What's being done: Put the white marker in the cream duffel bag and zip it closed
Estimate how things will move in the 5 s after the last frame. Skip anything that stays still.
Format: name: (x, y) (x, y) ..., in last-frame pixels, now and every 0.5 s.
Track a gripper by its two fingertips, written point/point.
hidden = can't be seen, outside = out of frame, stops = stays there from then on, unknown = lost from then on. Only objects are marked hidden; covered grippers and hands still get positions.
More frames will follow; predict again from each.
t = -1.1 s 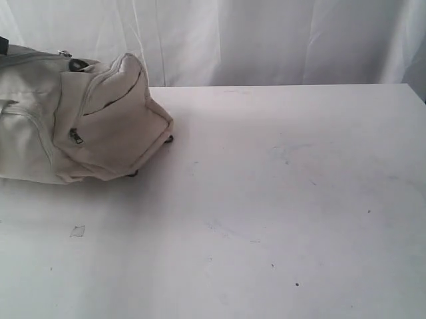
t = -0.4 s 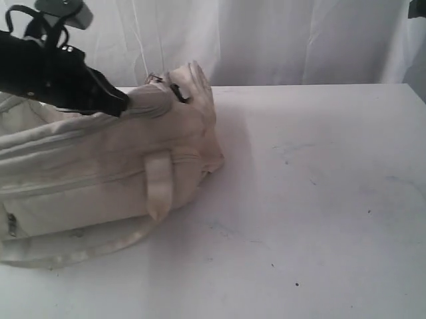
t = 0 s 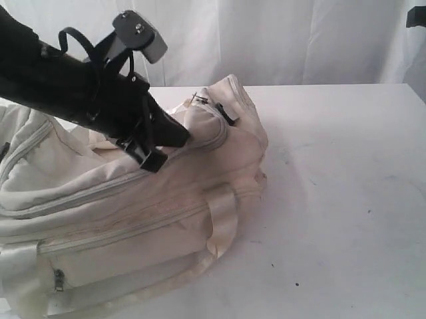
robot's left gripper: (147, 78)/(149, 80) (138, 77)/(168, 94) (65, 4)/(122, 50) outside outside outside outside outside outside outside outside

